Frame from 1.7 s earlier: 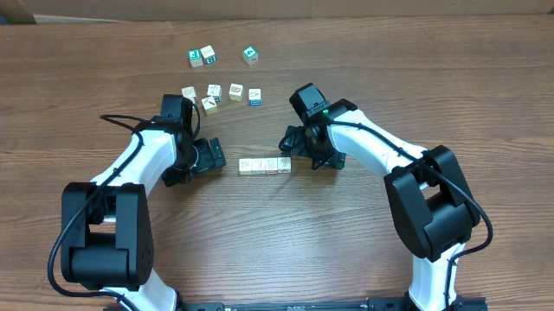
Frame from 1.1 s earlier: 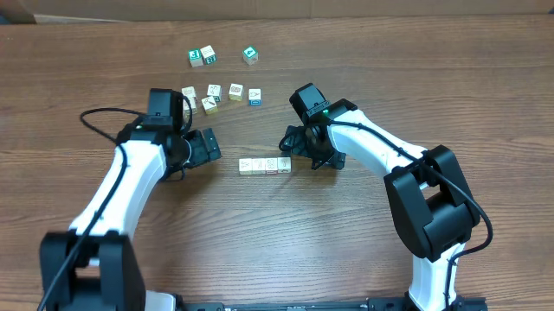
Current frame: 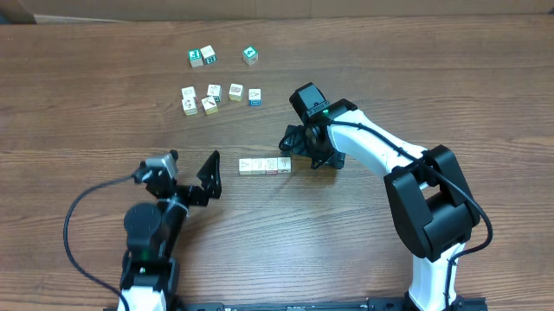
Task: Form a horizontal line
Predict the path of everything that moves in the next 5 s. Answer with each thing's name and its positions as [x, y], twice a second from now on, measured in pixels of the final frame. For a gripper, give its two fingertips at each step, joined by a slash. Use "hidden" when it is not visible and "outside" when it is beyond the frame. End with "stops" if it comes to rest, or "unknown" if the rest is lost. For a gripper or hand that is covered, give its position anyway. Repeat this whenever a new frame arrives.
robot's left gripper: [175, 153]/[213, 153] [171, 167]/[211, 169] [167, 176]/[210, 180] [165, 180]/[210, 187] stops
robot's right gripper: [290, 151]/[327, 160] [290, 151]/[327, 159] [290, 151]/[327, 159] [290, 151]/[327, 159] [290, 151]/[327, 159] [290, 151]/[327, 159] [290, 151]/[327, 159] [289, 149]/[326, 158] [282, 142]/[319, 143] [299, 119]/[336, 113] [322, 127]/[359, 121]

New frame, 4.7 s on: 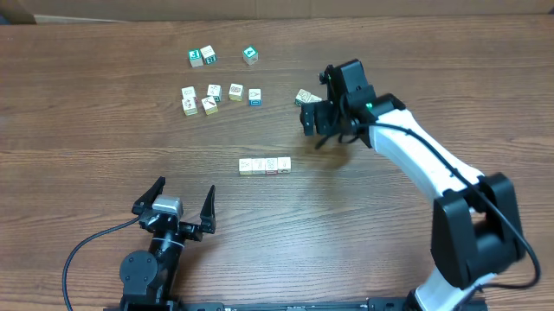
robot's right gripper: [305, 120]/[343, 113] [339, 138]/[374, 134] [347, 153]/[383, 145] [350, 166]/[386, 157] [354, 173]/[392, 163] [358, 174]/[397, 163] [360, 179]/[400, 165] [362, 186]/[402, 171] [377, 181]/[419, 170] [381, 179]/[425, 169] [381, 179]/[426, 169]

